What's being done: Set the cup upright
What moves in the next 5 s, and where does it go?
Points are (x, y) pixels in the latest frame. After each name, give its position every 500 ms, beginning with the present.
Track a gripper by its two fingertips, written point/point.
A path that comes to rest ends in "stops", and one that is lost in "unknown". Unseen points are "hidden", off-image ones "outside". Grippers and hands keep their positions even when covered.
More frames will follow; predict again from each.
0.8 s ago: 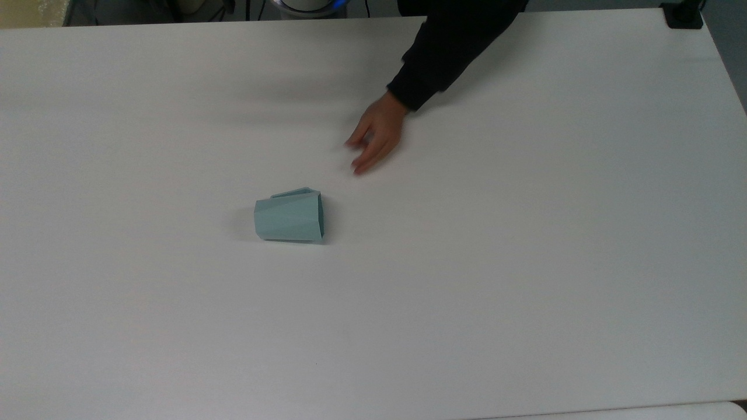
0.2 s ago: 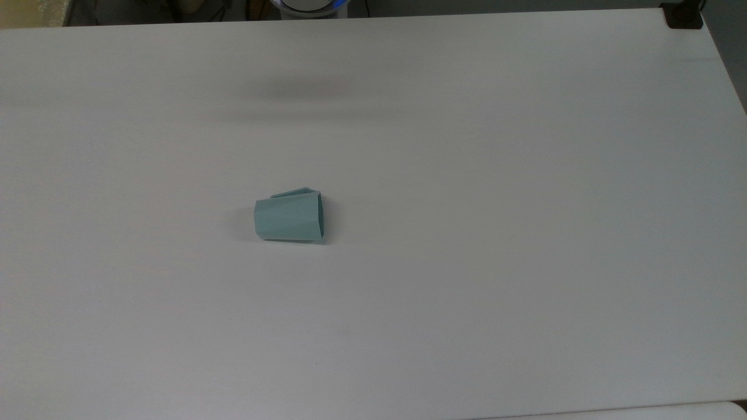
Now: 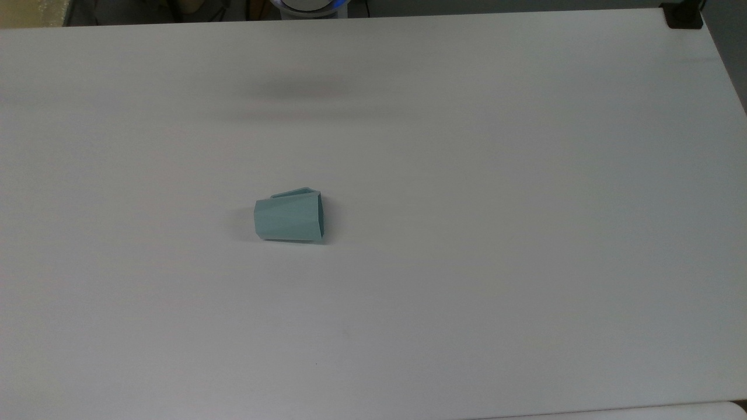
robot gripper: outside (179, 44)/(252, 48) (219, 84)/(288, 97) (260, 122)/(320, 146) (303, 157)/(349, 188) (324, 182)/(362, 208) (311, 195)/(345, 218) (293, 202)/(323, 222) (283, 208)/(301, 221) (277, 212)/(285, 218) (280, 212)/(288, 218)

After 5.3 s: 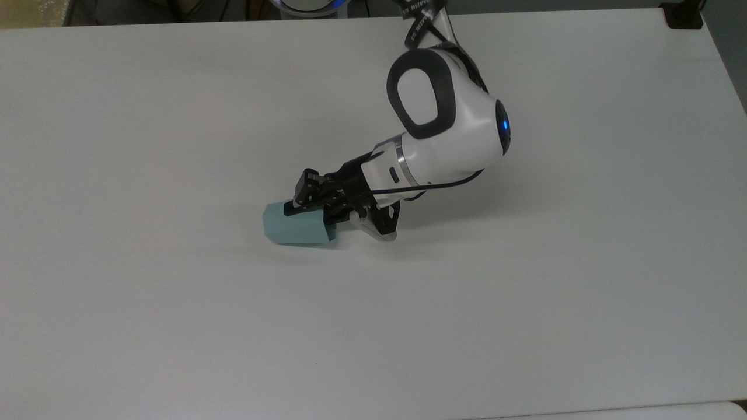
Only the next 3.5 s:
teal faceted cup: (300, 220) (318, 211) (330, 183) (330, 134) (339, 145) (333, 163) (327, 169) (327, 169)
robot gripper: (285, 212)/(292, 217) (301, 197)/(308, 202) (309, 173)/(315, 175) (305, 128)/(312, 128) (316, 140)/(323, 139) (309, 160)/(316, 158) (299, 161)/(317, 161) (280, 142)/(324, 148)

